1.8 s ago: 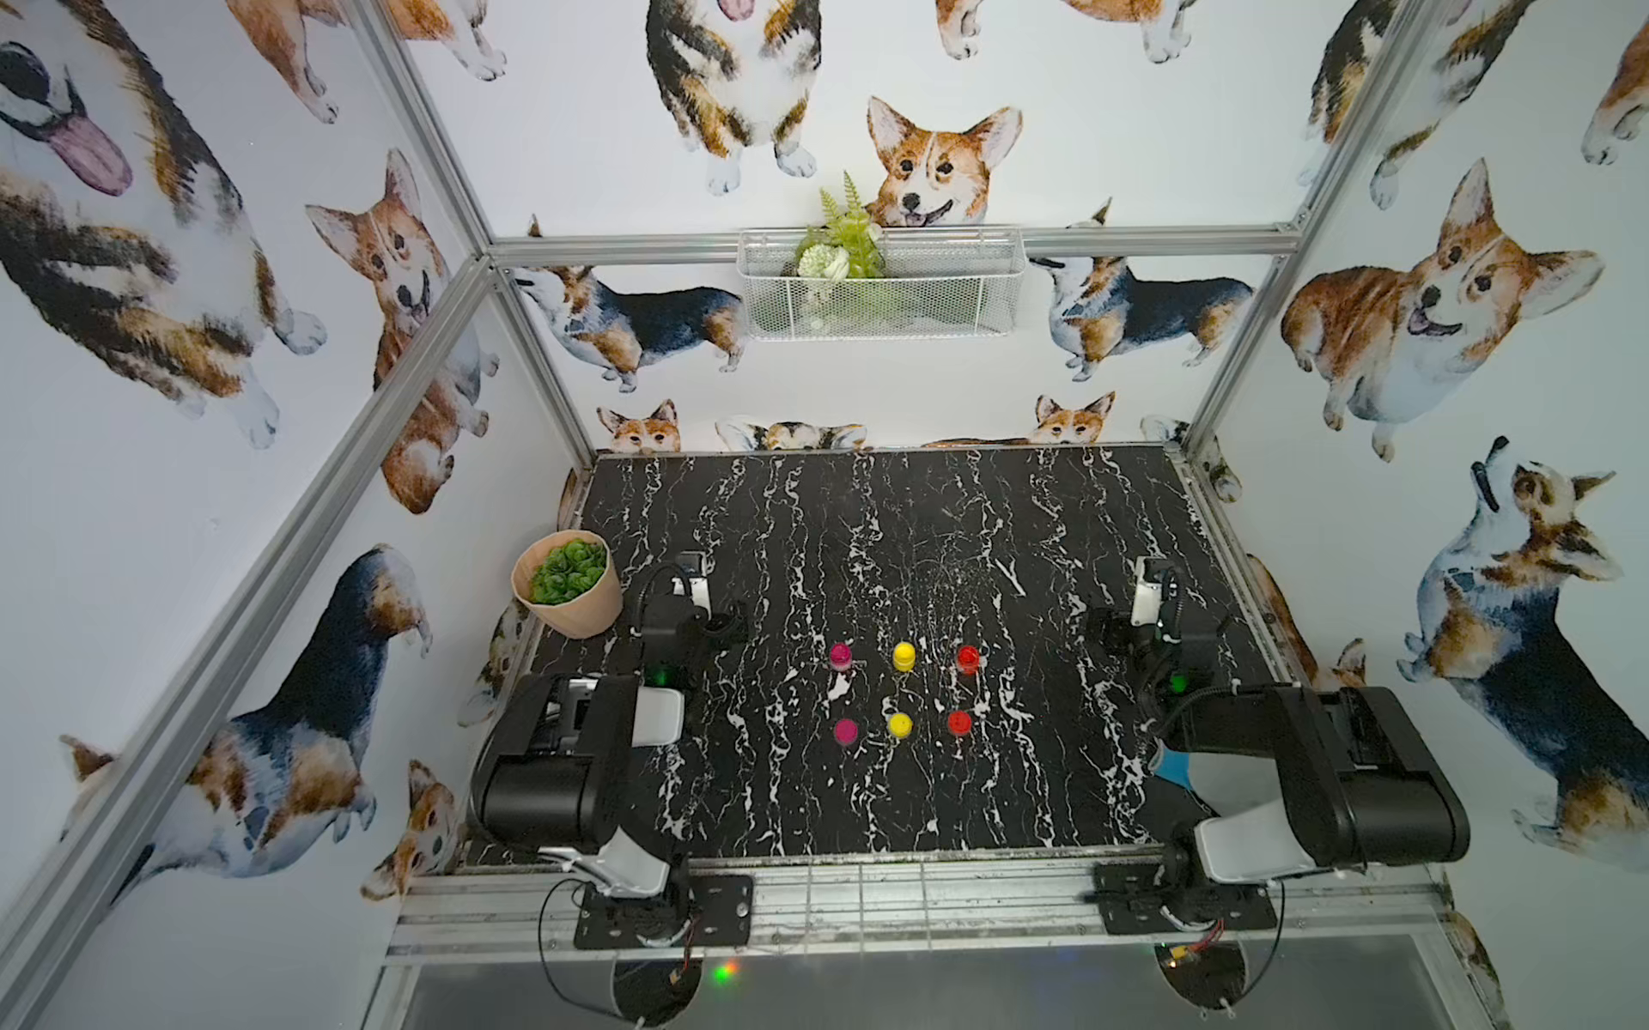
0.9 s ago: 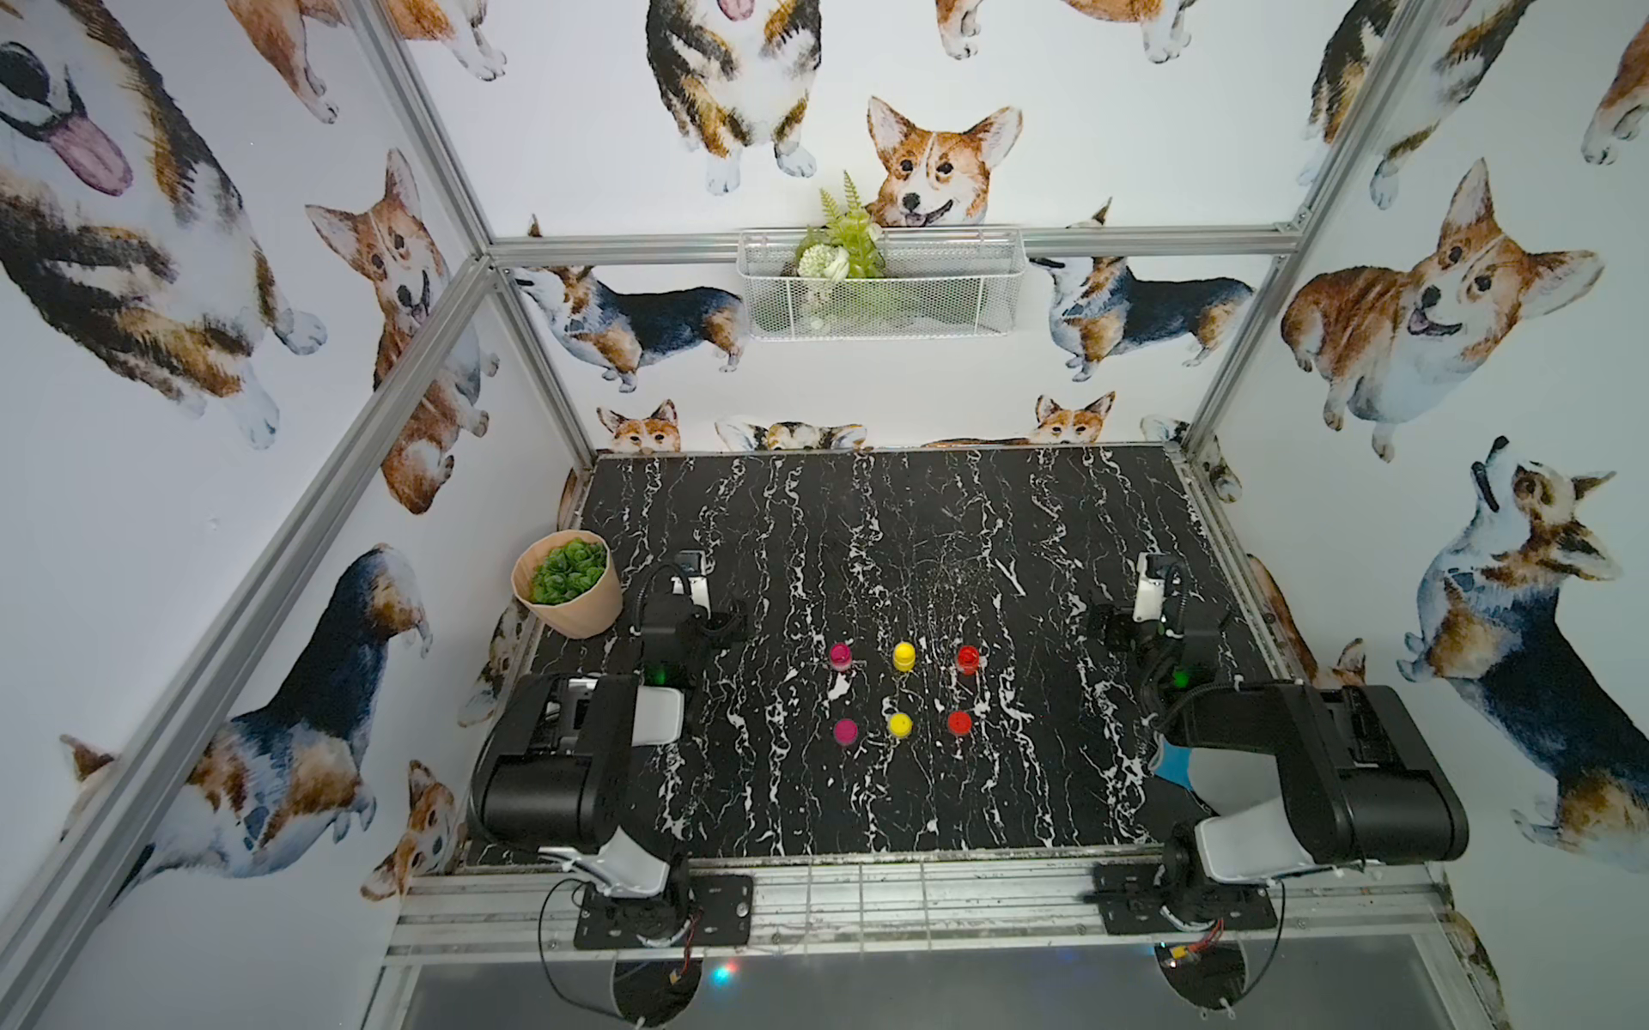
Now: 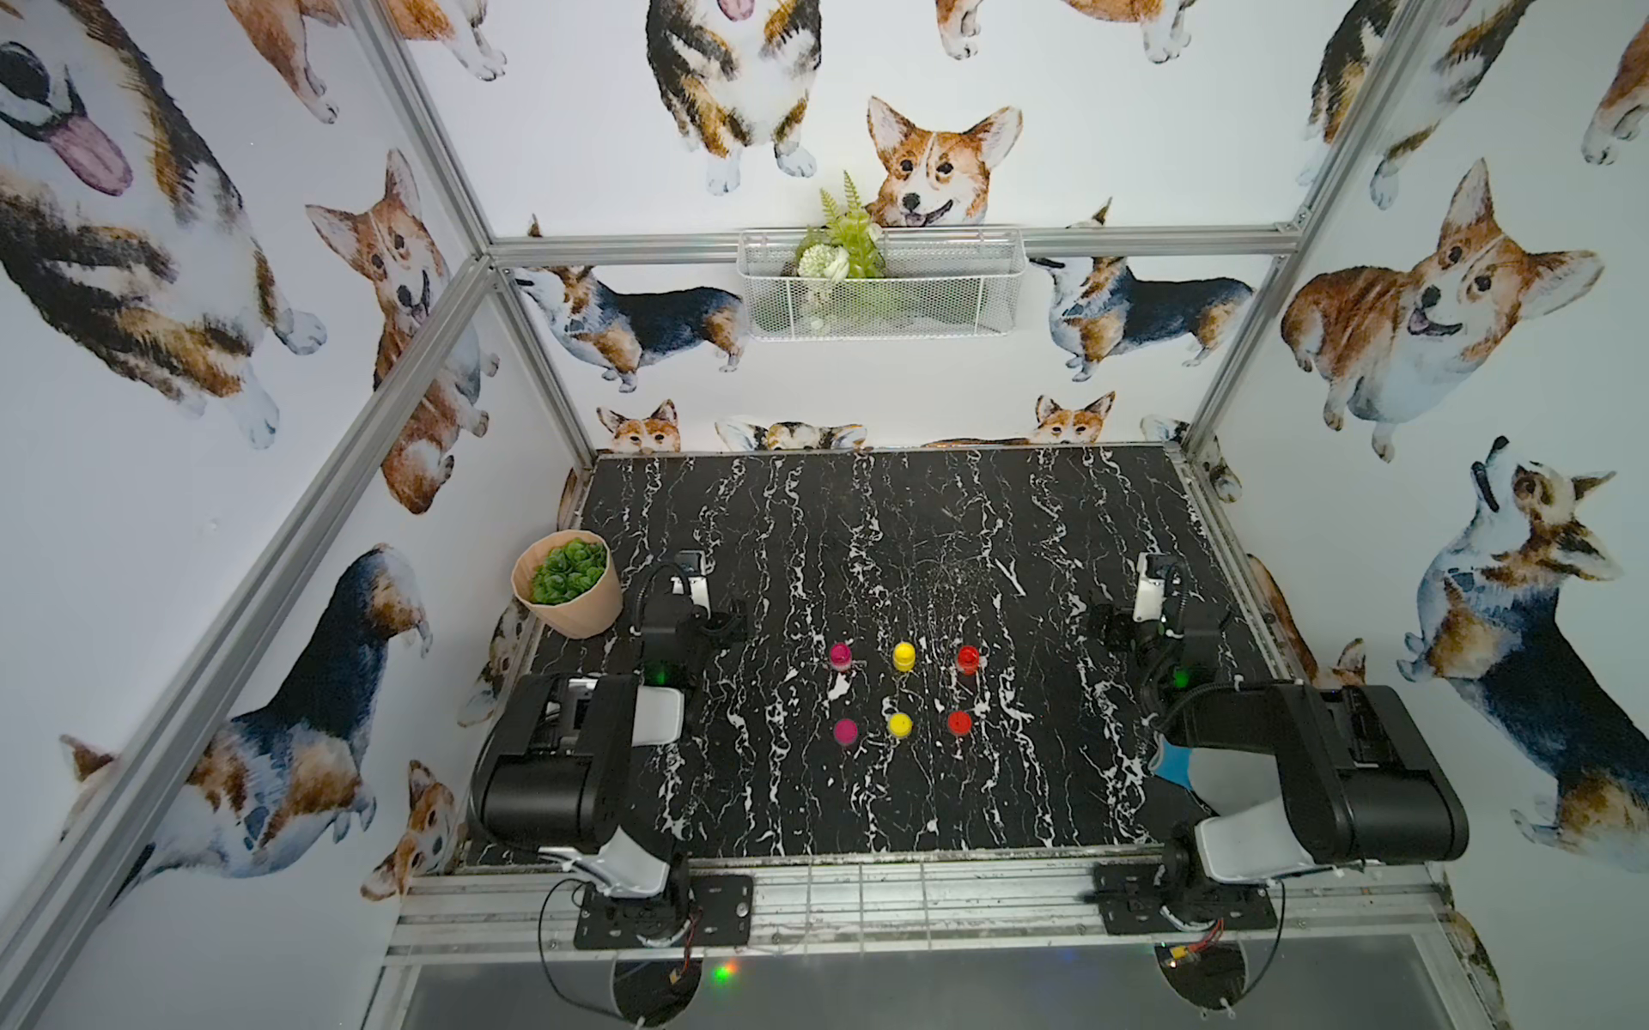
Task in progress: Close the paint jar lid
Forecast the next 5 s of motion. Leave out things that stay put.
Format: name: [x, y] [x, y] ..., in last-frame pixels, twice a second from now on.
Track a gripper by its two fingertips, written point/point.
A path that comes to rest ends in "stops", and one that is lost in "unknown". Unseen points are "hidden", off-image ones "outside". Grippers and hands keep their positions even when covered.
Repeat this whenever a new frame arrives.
left gripper: [654, 600]/[742, 603] [636, 577]/[729, 577] [665, 590]/[755, 595] [693, 659]/[758, 688] [692, 662]/[755, 690] [691, 664]/[752, 693] [693, 667]/[755, 693] [693, 669]/[758, 695] [724, 666]/[784, 695] [756, 662]/[811, 695] [779, 658]/[831, 693]
right gripper: [1087, 608]/[1175, 605] [1085, 569]/[1175, 566] [899, 631]/[966, 592] [824, 669]/[866, 626] [823, 668]/[861, 632] [822, 667]/[856, 639] [829, 667]/[851, 645] [830, 667]/[850, 646] [831, 658]/[851, 637] [833, 649]/[852, 628] [831, 642]/[849, 622]

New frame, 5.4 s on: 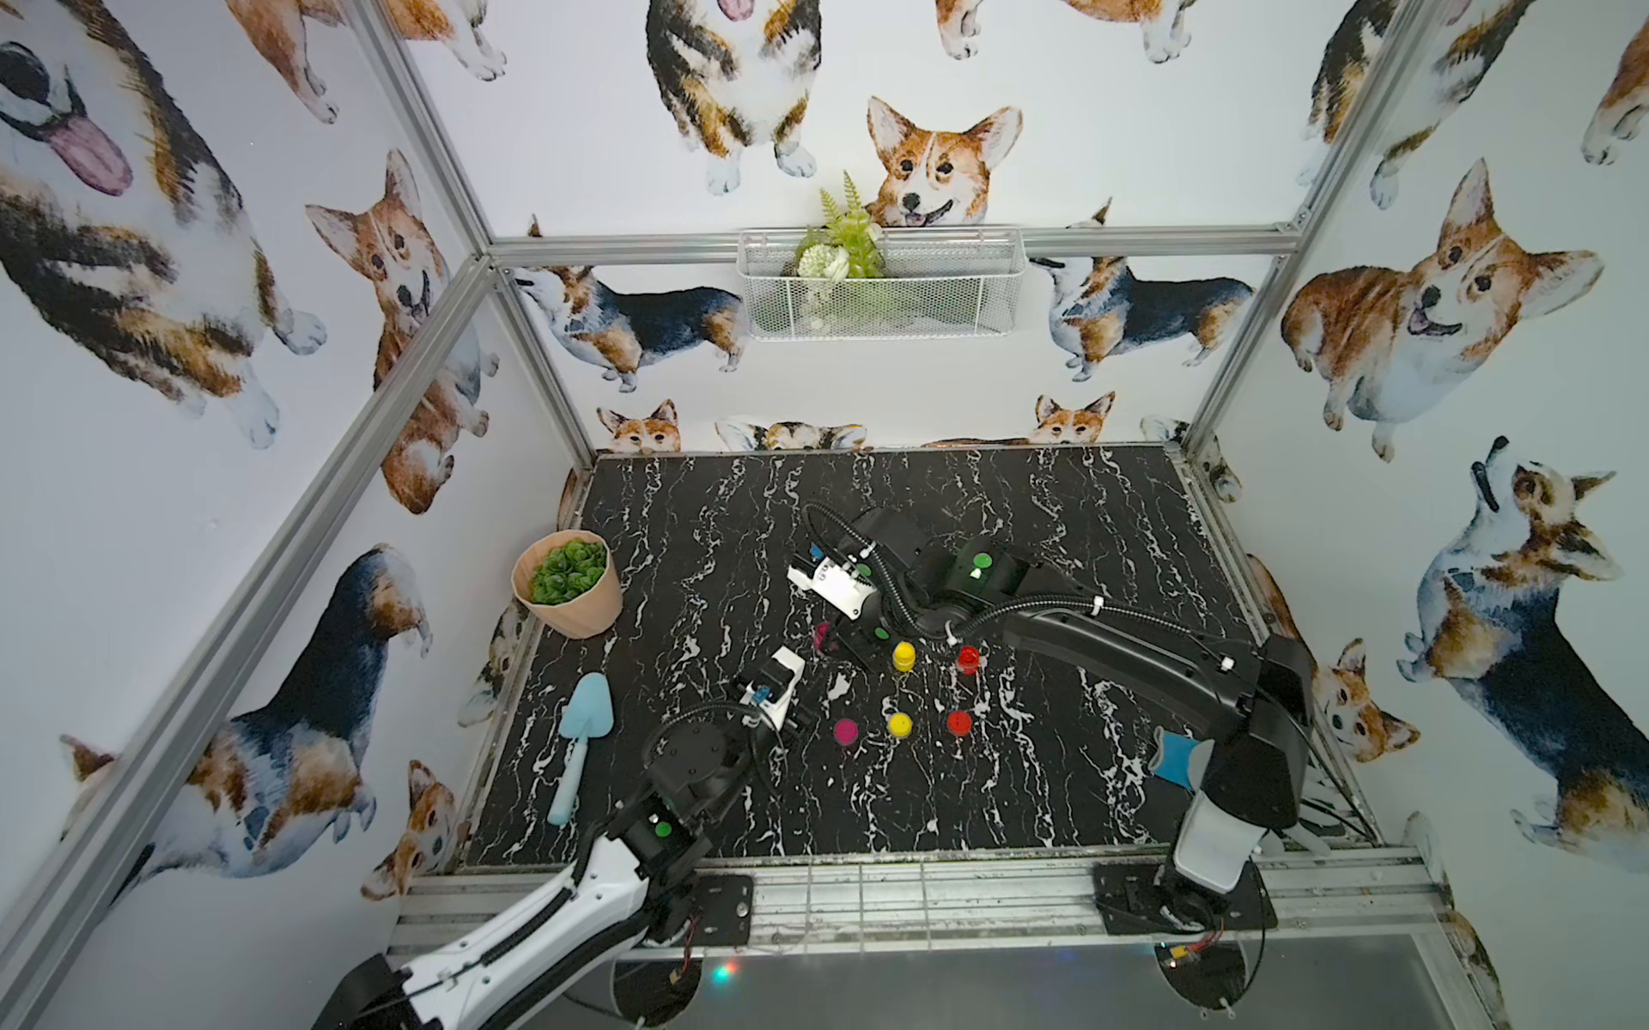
magenta paint jar: [824, 636] [810, 641] [803, 642] [798, 644] [797, 645] [798, 646] [787, 642] [752, 632] [731, 628] stops
left gripper: [770, 651]/[824, 685] [768, 648]/[824, 682] [768, 646]/[822, 680] [769, 645]/[821, 678] [775, 641]/[817, 666] [782, 641]/[813, 659] [774, 640]/[798, 654] [738, 630]/[765, 642] [715, 628]/[744, 638] stops
right gripper: [817, 646]/[835, 626] [802, 651]/[820, 631] [795, 652]/[813, 631] [791, 654]/[809, 633] [789, 656]/[807, 633] [797, 661]/[821, 626] [825, 686]/[861, 638] [841, 726]/[880, 684] [827, 743]/[864, 708] [830, 742]/[859, 718] [835, 739]/[856, 721]

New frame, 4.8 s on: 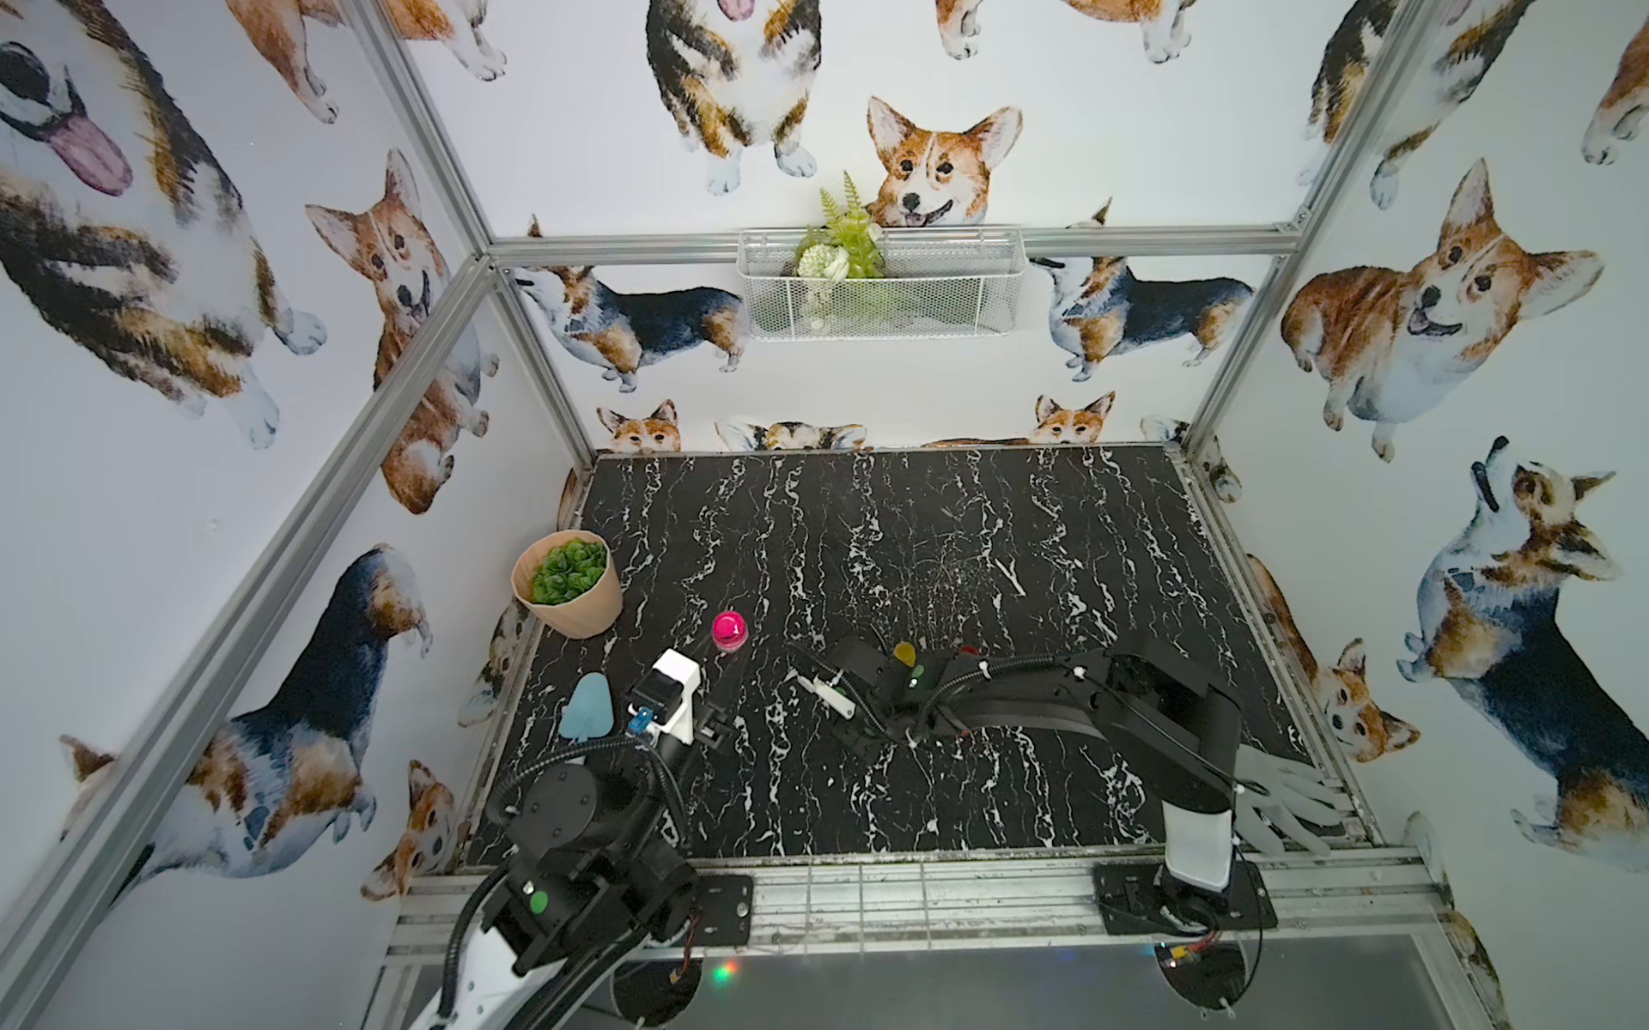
magenta paint jar: [729, 631] [731, 631] [738, 631] [769, 636] [807, 642] [830, 649] stops
magenta jar lid: hidden hidden hidden hidden [881, 644] [866, 642] [847, 646] [841, 644] stops
left gripper: [714, 631]/[742, 641] [716, 631]/[744, 641] [723, 631]/[751, 641] [755, 634]/[781, 647] [794, 638]/[817, 655] [819, 641]/[840, 662] stops
right gripper: [835, 739]/[856, 721] [835, 739]/[856, 721] [837, 727]/[857, 707] [852, 696]/[870, 675] [870, 661]/[886, 640] [858, 653]/[874, 632] [839, 656]/[854, 636] [834, 654]/[849, 633] stops

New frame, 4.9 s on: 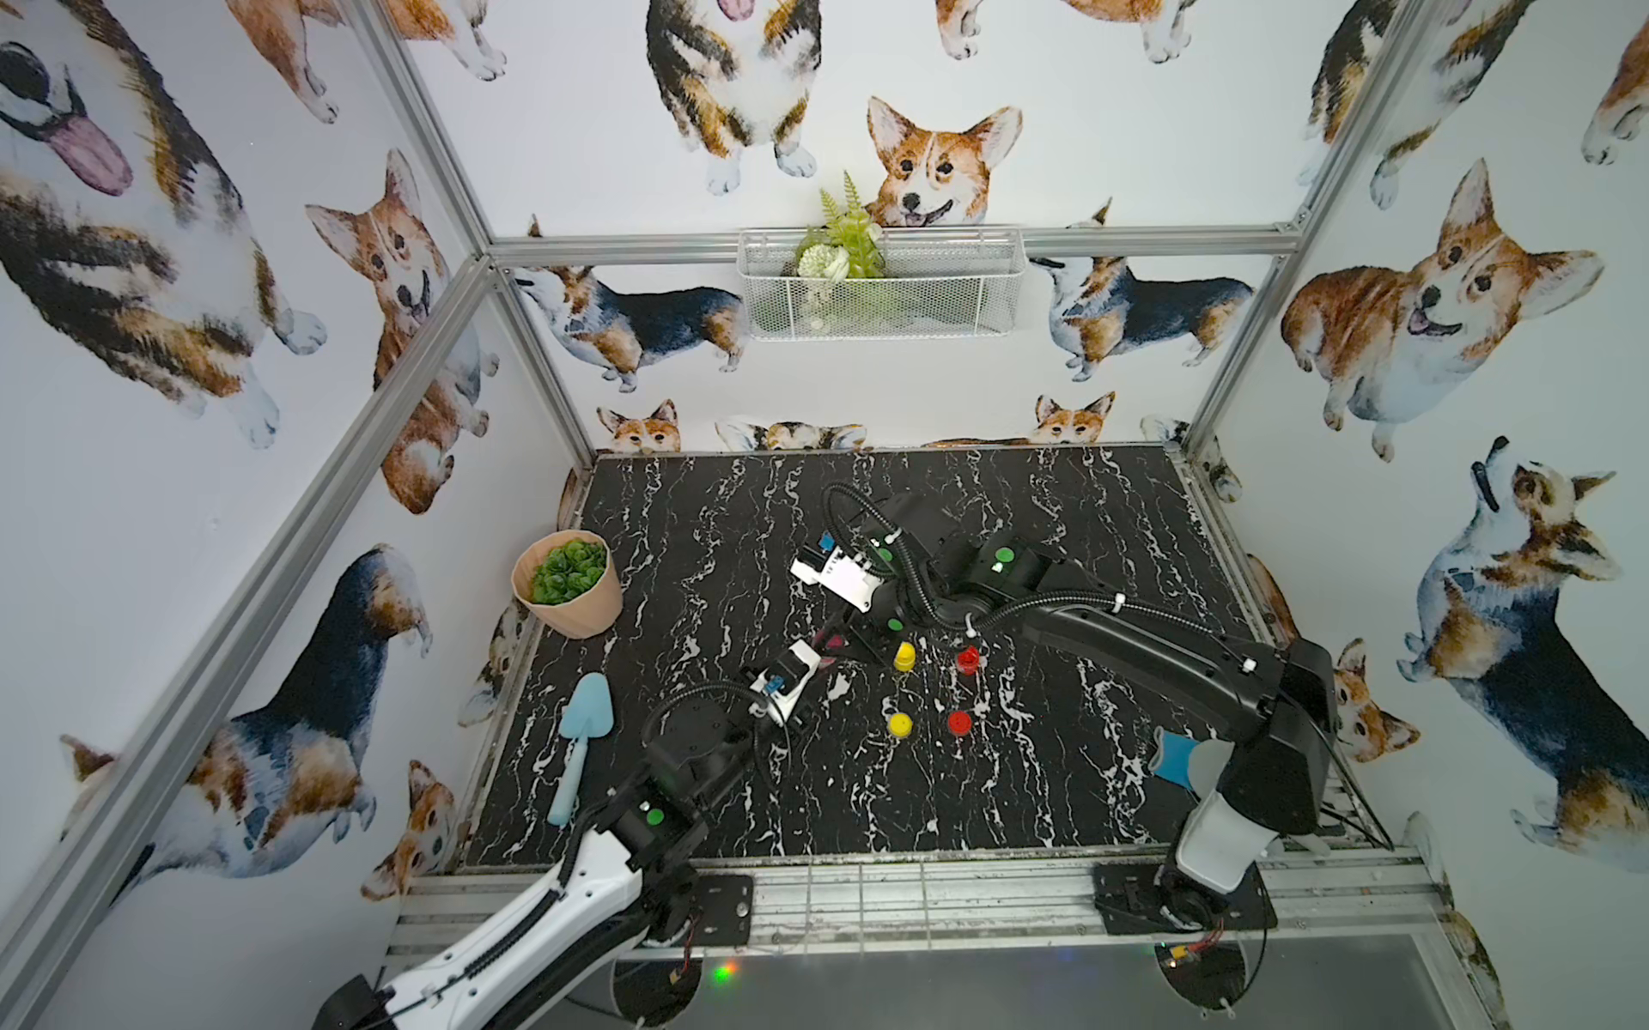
magenta paint jar: [827, 649] [818, 644] [807, 639] [795, 630] [783, 620] [784, 615] [786, 614] [803, 624] [822, 636] stops
magenta jar lid: [832, 641] [823, 637] [812, 631] [798, 622] [784, 613] [784, 610] [787, 607] [805, 617] [824, 631] stops
left gripper: [814, 644]/[835, 662] [805, 639]/[827, 657] [794, 634]/[818, 651] [781, 629]/[805, 643] [768, 621]/[795, 632] [768, 618]/[796, 628] [770, 617]/[799, 627] [789, 623]/[814, 638] [809, 633]/[830, 651] stops
right gripper: [824, 651]/[840, 631] [814, 647]/[831, 626] [802, 641]/[820, 621] [790, 634]/[808, 612] [781, 632]/[801, 600] [782, 639]/[806, 593] [807, 653]/[832, 602] [824, 656]/[844, 606] [812, 653]/[829, 607] stops

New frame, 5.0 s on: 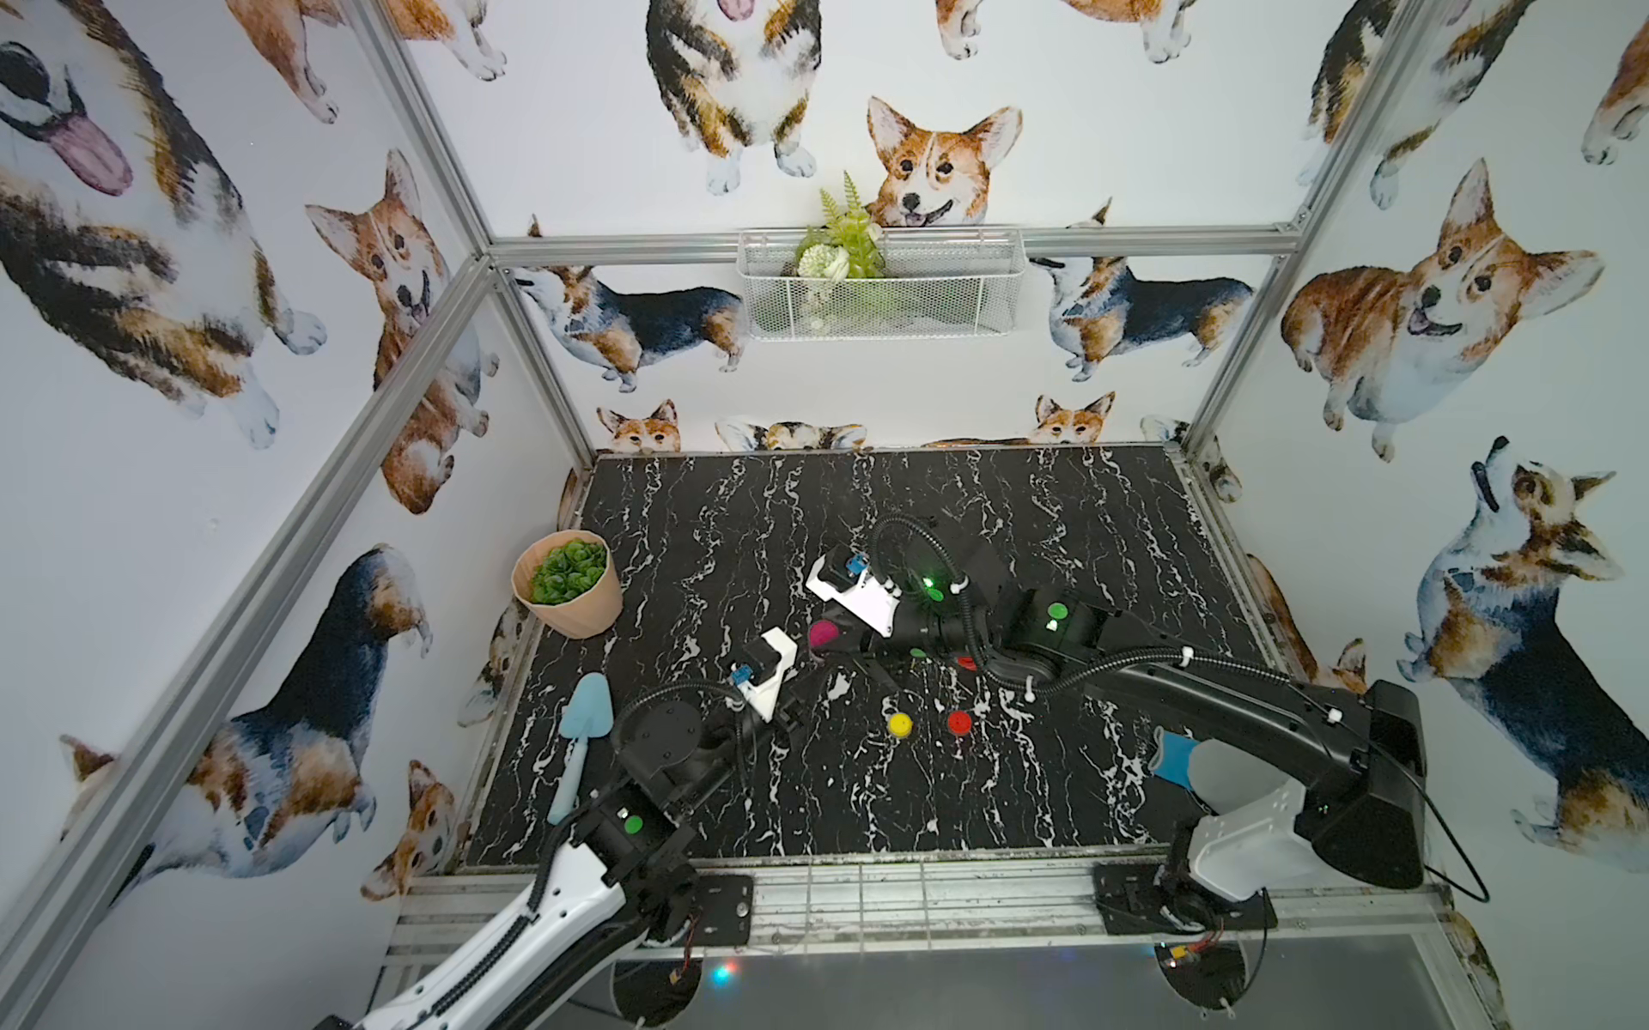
magenta paint jar: [822, 636] [822, 636] [820, 636] [810, 625] [800, 605] [794, 588] [795, 591] [798, 607] [838, 637] stops
magenta jar lid: [822, 631] [822, 631] [820, 628] [810, 617] [800, 597] [794, 580] [796, 583] [800, 599] [841, 631] stops
left gripper: [809, 633]/[830, 651] [809, 633]/[830, 651] [807, 633]/[830, 651] [796, 624]/[821, 641] [785, 606]/[812, 621] [778, 590]/[807, 603] [779, 593]/[808, 606] [783, 607]/[811, 620] [825, 632]/[845, 652] stops
right gripper: [814, 646]/[827, 618] [814, 646]/[827, 618] [812, 644]/[825, 616] [801, 633]/[815, 606] [790, 612]/[808, 587] [783, 598]/[809, 570] [799, 608]/[832, 568] [840, 621]/[871, 573] [857, 658]/[870, 605] [838, 658]/[848, 619] [835, 650]/[845, 621]

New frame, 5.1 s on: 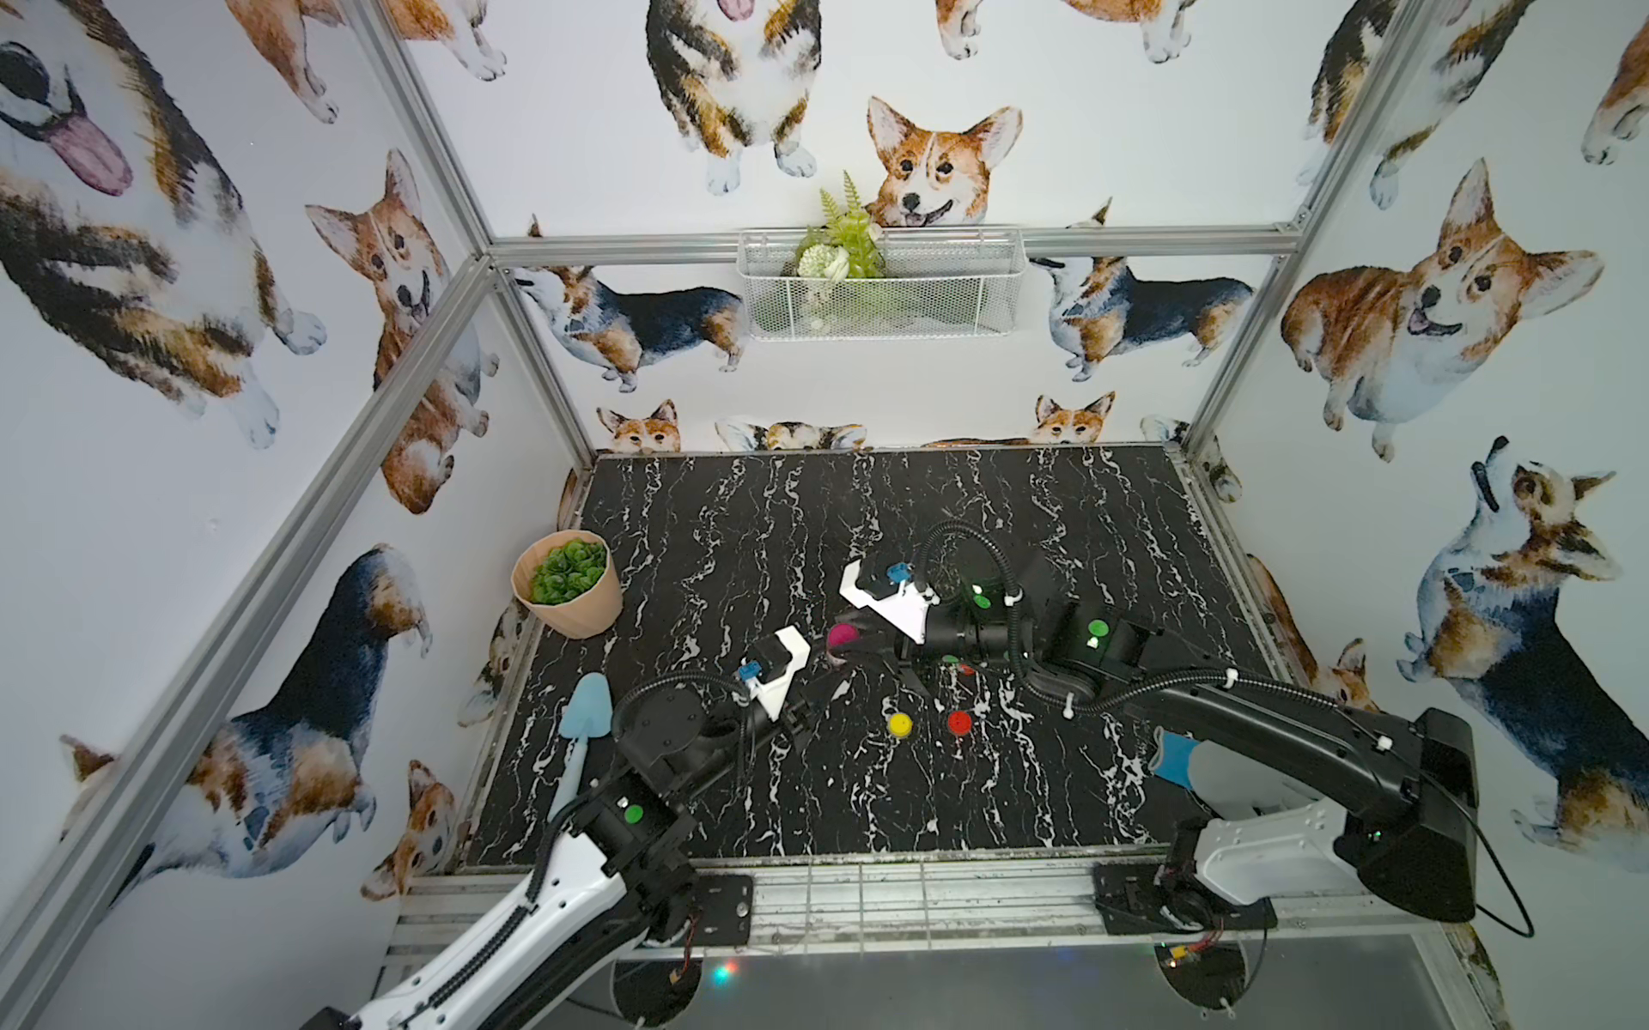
magenta paint jar: [840, 639] [828, 614] [815, 601] [808, 601] [833, 630] [839, 662] [836, 672] [832, 672] [827, 670] [808, 653] hidden
magenta jar lid: [842, 633] [830, 609] [816, 596] [808, 596] [836, 625] [845, 657] [843, 667] [838, 667] [833, 665] [813, 648] hidden
left gripper: [827, 633]/[848, 654] [815, 611]/[836, 629] [800, 600]/[825, 616] [793, 600]/[818, 617] [820, 622]/[841, 646] [827, 654]/[845, 677] [823, 662]/[841, 685] [820, 662]/[838, 685] [815, 662]/[833, 683] [793, 647]/[815, 668] [784, 632]/[809, 650]
right gripper: [835, 649]/[845, 621] [818, 622]/[836, 596] [805, 610]/[826, 583] [814, 619]/[848, 570] [865, 628]/[884, 578] [875, 662]/[883, 609] [852, 676]/[861, 632] [833, 680]/[841, 650] [827, 677]/[838, 649] [805, 658]/[821, 634] [794, 640]/[812, 619]

